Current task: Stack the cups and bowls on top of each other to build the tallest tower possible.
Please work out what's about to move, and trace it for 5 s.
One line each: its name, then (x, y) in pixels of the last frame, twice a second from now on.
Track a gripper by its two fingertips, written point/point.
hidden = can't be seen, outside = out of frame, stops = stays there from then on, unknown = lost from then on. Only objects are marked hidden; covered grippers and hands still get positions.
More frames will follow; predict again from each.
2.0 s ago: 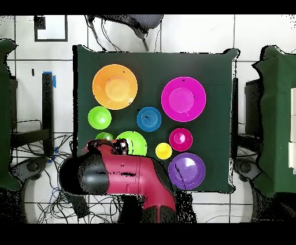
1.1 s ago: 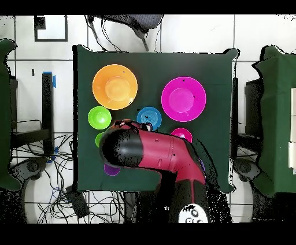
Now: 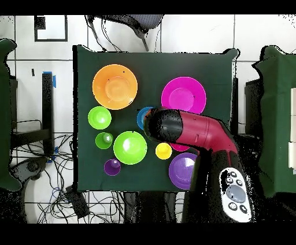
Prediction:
gripper: (164, 114)/(174, 115) (169, 110)/(179, 111) (161, 104)/(171, 105) (147, 98)/(157, 99) (143, 97)/(153, 98) (143, 98)/(152, 99) (142, 98)/(152, 99) (142, 98)/(152, 99) (142, 97)/(152, 98) (141, 98)/(151, 99) (139, 99)/(148, 99)

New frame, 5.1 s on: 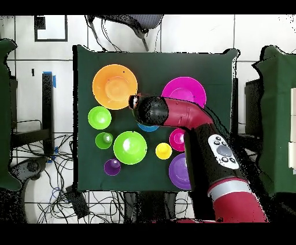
gripper: (138, 99)/(148, 100) (135, 102)/(145, 103) (135, 105)/(144, 105) (136, 109)/(145, 109) (137, 113)/(146, 112) (138, 114)/(147, 114) (140, 114)/(148, 114) (140, 116)/(149, 116) stops

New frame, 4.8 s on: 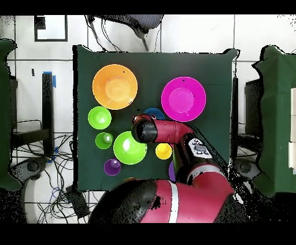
blue cup: (153, 120) (156, 121) (158, 121) (160, 121) (161, 120) (160, 120) (156, 119) (150, 118) (148, 118) (158, 125) (170, 124)
gripper: (141, 117)/(149, 117) (143, 118)/(152, 119) (144, 122)/(152, 122) (148, 123)/(149, 123) (149, 121)/(149, 121) (148, 120)/(148, 120) (144, 120)/(144, 120) (138, 119)/(138, 119) (136, 119)/(136, 119) (149, 127)/(149, 127) (158, 125)/(158, 125)

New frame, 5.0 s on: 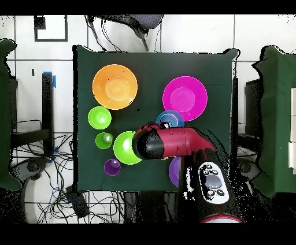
blue cup: (170, 124) (178, 127) (183, 128) (184, 129) (183, 128) (187, 131) (186, 134) (184, 138) (184, 141) hidden hidden
gripper: (155, 127)/(155, 127) (162, 124)/(162, 124) (170, 129)/(170, 129) (172, 129)/(172, 129) (171, 129)/(171, 129) (173, 129)/(173, 129) (174, 134)/(174, 134) (174, 140)/(174, 140) (175, 144)/(175, 144) (174, 143)/(174, 143) (172, 141)/(172, 141)

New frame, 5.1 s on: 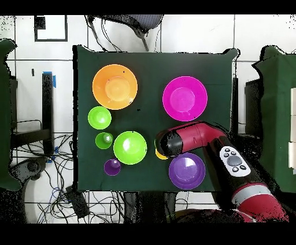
gripper: (171, 140)/(171, 140) (171, 140)/(171, 140) (171, 140)/(171, 140) (170, 140)/(171, 140) (165, 144)/(173, 141) (164, 144)/(172, 141) (165, 143)/(172, 140) (164, 141)/(172, 138) (169, 138)/(169, 138) (170, 137)/(170, 137) (172, 136)/(172, 136)

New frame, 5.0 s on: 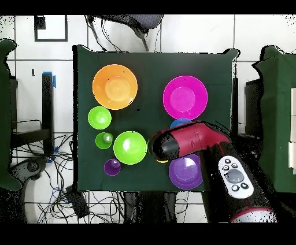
blue cup: (182, 132) (176, 129) (163, 129) (148, 132) (147, 140) (154, 151) (156, 152) hidden (162, 124) (156, 115) (157, 111)
gripper: (172, 136)/(172, 136) (164, 134)/(164, 134) (150, 132)/(150, 132) (133, 137)/(133, 137) (138, 149)/(138, 149) (145, 158)/(145, 158) (145, 160)/(145, 160) (148, 149)/(148, 149) (151, 129)/(151, 129) (144, 120)/(144, 120) (145, 113)/(145, 113)

